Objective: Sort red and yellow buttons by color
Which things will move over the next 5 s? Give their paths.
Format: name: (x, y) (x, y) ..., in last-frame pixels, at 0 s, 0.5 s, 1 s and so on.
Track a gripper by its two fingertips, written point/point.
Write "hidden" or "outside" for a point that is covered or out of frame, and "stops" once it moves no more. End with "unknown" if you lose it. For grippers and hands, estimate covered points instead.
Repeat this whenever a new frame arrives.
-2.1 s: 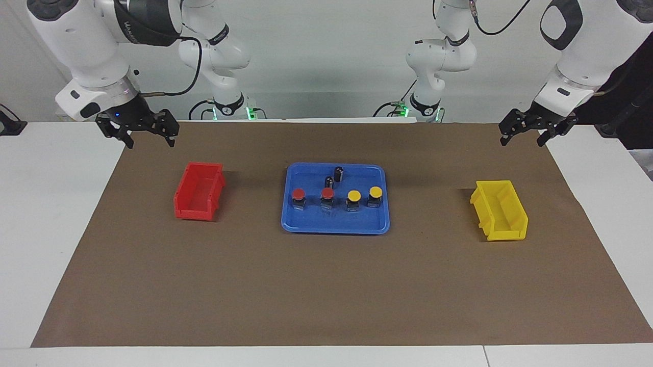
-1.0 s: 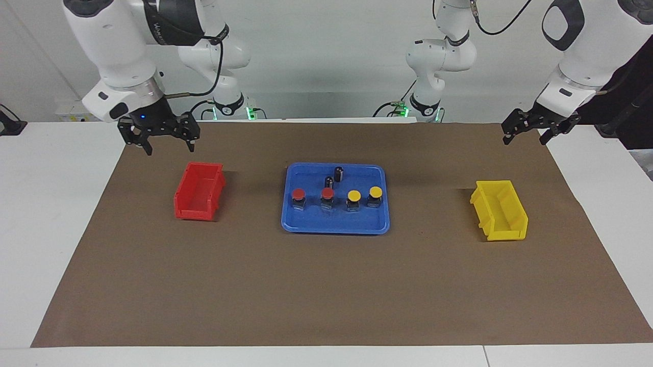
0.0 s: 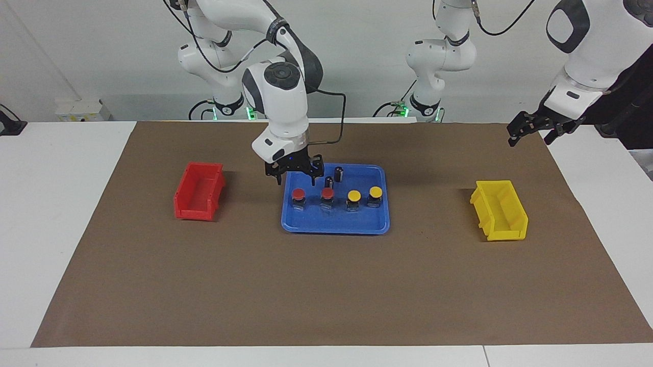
red push button: (299, 199) (299, 199) (299, 199) (297, 198) (291, 193) (221, 177) (197, 178) (201, 183) stops
yellow push button: (374, 197) (374, 197) (374, 197) (374, 197) (374, 197) (374, 197) (374, 197) (374, 197) (374, 197) (396, 192) (471, 180)
robot's left gripper: (515, 143)/(548, 141) (514, 146)/(547, 144) (514, 146)/(547, 144) (513, 147)/(545, 145) (513, 148)/(545, 146) (439, 174)/(464, 171) (369, 192)/(390, 189) (365, 196)/(385, 193) (367, 197)/(386, 193) (380, 192)/(391, 189) (486, 173)/(499, 170)
robot's right gripper: (280, 182)/(311, 183) (283, 192)/(311, 193) (288, 195)/(309, 194) (290, 197)/(306, 196) (283, 189)/(296, 189) (211, 174)/(225, 173) (186, 176)/(200, 174) (193, 181)/(206, 179) (192, 186)/(205, 185) (190, 185)/(206, 183) (174, 176)/(198, 173)

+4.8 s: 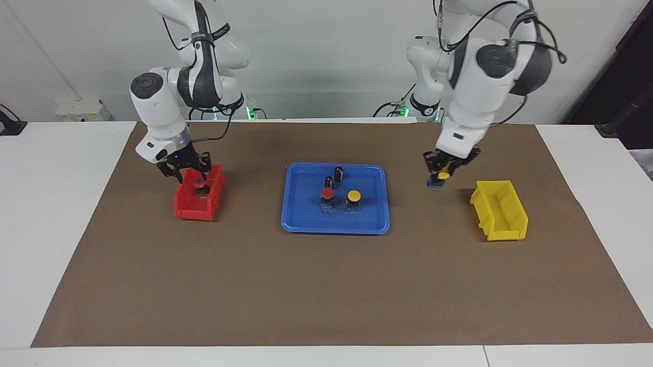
red push button: (328, 199) (328, 199) (328, 199) (328, 199) (328, 199) (326, 198) (302, 190) (205, 175) (197, 191) (191, 192) (195, 197)
yellow push button: (439, 180) (529, 181) (508, 195) (497, 201) stops
yellow push button: (353, 201) (353, 201) (353, 201) (353, 201) (353, 201) (353, 201) (353, 201) (353, 201) (353, 201) (358, 200) (372, 198)
robot's left gripper: (437, 177)/(451, 174) (531, 175)/(545, 174) (511, 191)/(523, 190) (496, 200)/(507, 198) (495, 200)/(514, 198) (515, 164)/(549, 164) (492, 162)/(526, 161) (377, 198)/(405, 195) (342, 195)/(368, 192) (347, 200)/(362, 198) (363, 198)/(375, 195)
robot's right gripper: (181, 182)/(204, 179) (204, 163)/(231, 161) (309, 197)/(333, 198) (314, 200)/(336, 201) (316, 196)/(337, 196) (318, 197)/(332, 197) (295, 187)/(308, 188) (191, 173)/(206, 172) (185, 188)/(199, 186) (177, 192)/(191, 190) (184, 196)/(197, 194)

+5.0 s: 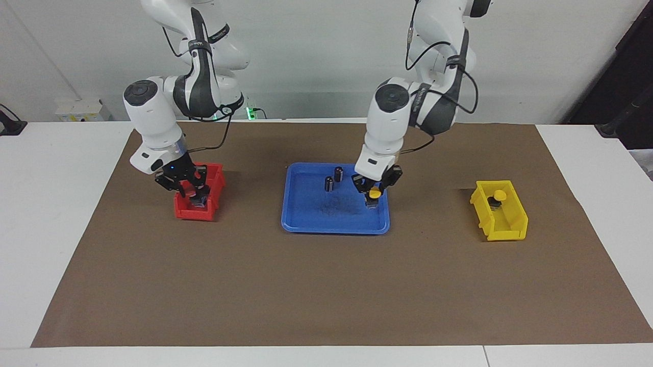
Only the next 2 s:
yellow push button: (373, 198) (512, 194) (518, 209) (510, 217) (507, 221)
robot's left gripper: (368, 198)/(380, 195) (505, 190)/(519, 188) (518, 203)/(531, 202) (507, 215)/(520, 215) (503, 220)/(519, 219)
robot's right gripper: (184, 196)/(198, 194) (189, 200)/(201, 198) (186, 199)/(205, 196) (178, 194)/(198, 191) (154, 157)/(182, 153)

